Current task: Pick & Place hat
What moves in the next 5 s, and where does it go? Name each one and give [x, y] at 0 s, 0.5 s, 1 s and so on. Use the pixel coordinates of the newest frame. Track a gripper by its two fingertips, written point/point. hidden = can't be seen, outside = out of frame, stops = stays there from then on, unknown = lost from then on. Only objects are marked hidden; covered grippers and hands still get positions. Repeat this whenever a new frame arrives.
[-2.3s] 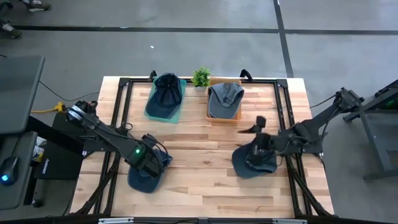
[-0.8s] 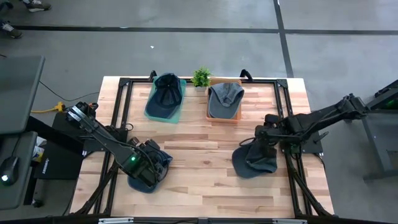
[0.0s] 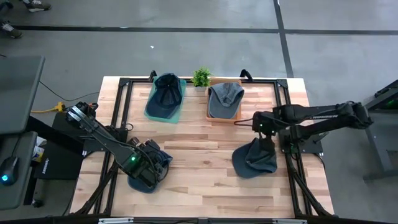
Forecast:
slate blue baseball cap: [254, 159] [254, 159] [255, 161] [255, 163] [251, 154] [243, 142] [241, 139] [238, 137] [235, 136] [234, 136] [232, 136]
robot's left gripper: [148, 150]/[153, 156] [149, 150]/[154, 155] [149, 150]/[154, 155] [150, 150]/[154, 155] [151, 149]/[155, 154] [176, 137]/[180, 143] [198, 122]/[203, 130] [211, 128]/[216, 138] [220, 133]/[223, 144] stops
robot's right gripper: [259, 142]/[259, 132] [258, 145]/[258, 135] [257, 150]/[258, 143] [259, 147]/[259, 147] [263, 143]/[263, 143] [255, 134]/[255, 134] [254, 131]/[254, 131] [249, 126]/[249, 126] [249, 124]/[249, 124] [247, 124]/[247, 124] [243, 125]/[243, 125]

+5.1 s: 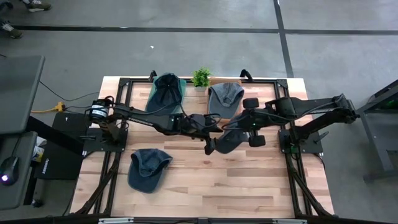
slate blue baseball cap: [231, 136] [229, 135] [228, 136] [229, 137] [229, 137] [228, 133] [219, 129] [202, 122] [186, 110] [174, 96] [172, 85]
robot's left gripper: [223, 132]/[225, 143] [222, 131]/[225, 141] [220, 127]/[225, 137] [222, 129]/[222, 130] [221, 130]/[222, 131] [220, 126]/[220, 126] [211, 127]/[211, 127] [193, 124]/[194, 124] [173, 107]/[173, 107] [168, 95]/[169, 95] [165, 82]/[165, 82]
robot's right gripper: [242, 125]/[242, 125] [237, 126]/[237, 126] [235, 129]/[235, 129] [234, 129]/[234, 129] [235, 131]/[234, 125] [247, 116]/[249, 104] [258, 122]/[261, 111] [255, 131]/[257, 121] [249, 132]/[251, 122] stops

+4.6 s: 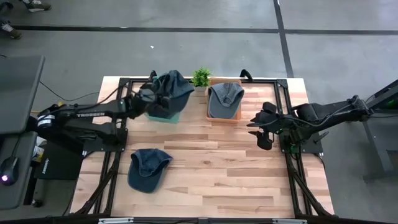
slate blue baseball cap: [172, 93] [172, 83] [170, 88] [168, 93] [166, 98] stops
robot's left gripper: [167, 92]/[167, 92] [165, 82]/[165, 82] [160, 94]/[160, 94] [155, 95]/[155, 95] [158, 100]/[159, 100] [155, 100]/[161, 101] [151, 96]/[160, 98] [143, 90]/[152, 93] [149, 100]/[149, 100] [151, 117]/[151, 117] [143, 138]/[143, 138]

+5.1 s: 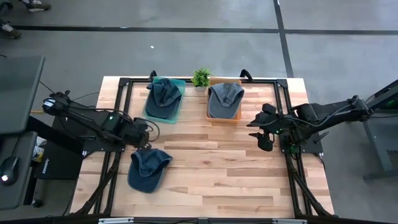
robot's left gripper: [142, 141]/[142, 141] [134, 149]/[142, 153] [128, 157]/[140, 158] [127, 158]/[139, 157] [130, 161]/[142, 160] [137, 161]/[141, 161] [140, 161]/[140, 161] [140, 160]/[140, 160] stops
robot's right gripper: [249, 134]/[251, 124] [249, 136]/[251, 126] [250, 138]/[251, 127] [249, 145]/[250, 136] [245, 144]/[246, 135] [238, 144]/[238, 133] [236, 149]/[236, 138] [238, 145]/[239, 135] [241, 138]/[243, 127] [247, 139]/[248, 128] [251, 145]/[249, 134]

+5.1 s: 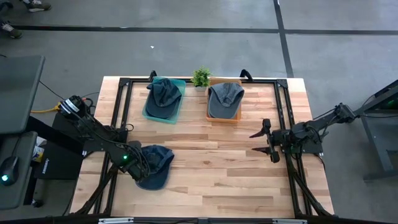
navy blue baseball cap: [154, 167] [156, 166] [157, 165] [160, 155] [167, 137] [158, 118] [144, 103] [143, 101] [152, 106] [162, 105] [163, 97]
robot's left gripper: [143, 159]/[143, 159] [145, 158]/[145, 158] [146, 156]/[146, 156] [149, 147]/[149, 147] [160, 128]/[160, 128] [149, 109]/[149, 109] [133, 91]/[133, 91] [132, 90]/[132, 90] [142, 99]/[142, 99] [155, 94]/[155, 94] [155, 85]/[155, 85]

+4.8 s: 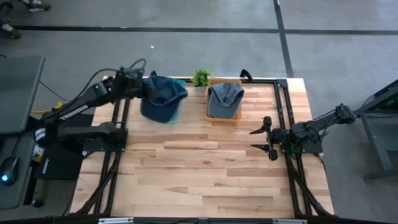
navy blue baseball cap: [163, 98] [163, 95] [165, 89] [164, 92] [165, 94] [166, 96] stops
robot's left gripper: [155, 87]/[155, 87] [157, 84]/[157, 84] [159, 79]/[159, 79] [158, 82]/[158, 82] [156, 84]/[156, 84] [157, 88]/[157, 88] [157, 92]/[158, 92] [156, 88]/[162, 91] [153, 81]/[162, 85] [161, 81]/[167, 85] [191, 104]/[191, 105]

